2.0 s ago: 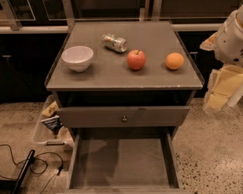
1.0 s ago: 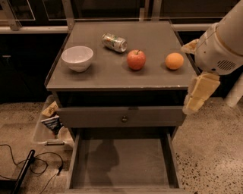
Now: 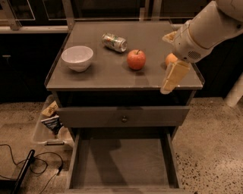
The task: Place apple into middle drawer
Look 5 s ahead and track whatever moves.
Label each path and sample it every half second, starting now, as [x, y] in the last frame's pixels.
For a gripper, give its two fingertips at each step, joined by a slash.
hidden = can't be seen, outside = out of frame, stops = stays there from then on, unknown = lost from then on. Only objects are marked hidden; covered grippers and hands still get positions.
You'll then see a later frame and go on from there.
red apple: [136, 60] [136, 60] [136, 60] [136, 60] [136, 60] [136, 60] [136, 60] [137, 59] [138, 61] [140, 63] [142, 65]
robot gripper: [164, 92]/[163, 39] [159, 85]/[159, 38] [154, 78]/[155, 38] [149, 72]/[151, 38] [143, 71]/[145, 40] [138, 70]/[141, 42] [136, 69]/[139, 46] [135, 66]/[136, 49] [135, 67]/[136, 51] [138, 70]/[138, 53] [140, 74]/[139, 55]

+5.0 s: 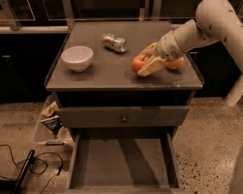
red apple: [142, 65] [150, 79] [158, 99] [156, 114] [153, 129] [149, 143] [144, 154] [140, 152] [139, 150] [138, 149] [137, 152]
robot gripper: [140, 74]/[139, 55] [149, 90]/[147, 68] [156, 111]/[155, 88] [153, 125]/[153, 103] [150, 139]/[151, 119] [146, 152]/[148, 133] [139, 163]/[144, 145] [136, 160]/[141, 143] [135, 159]/[140, 142] [134, 157]/[139, 141] [134, 160]/[138, 143]

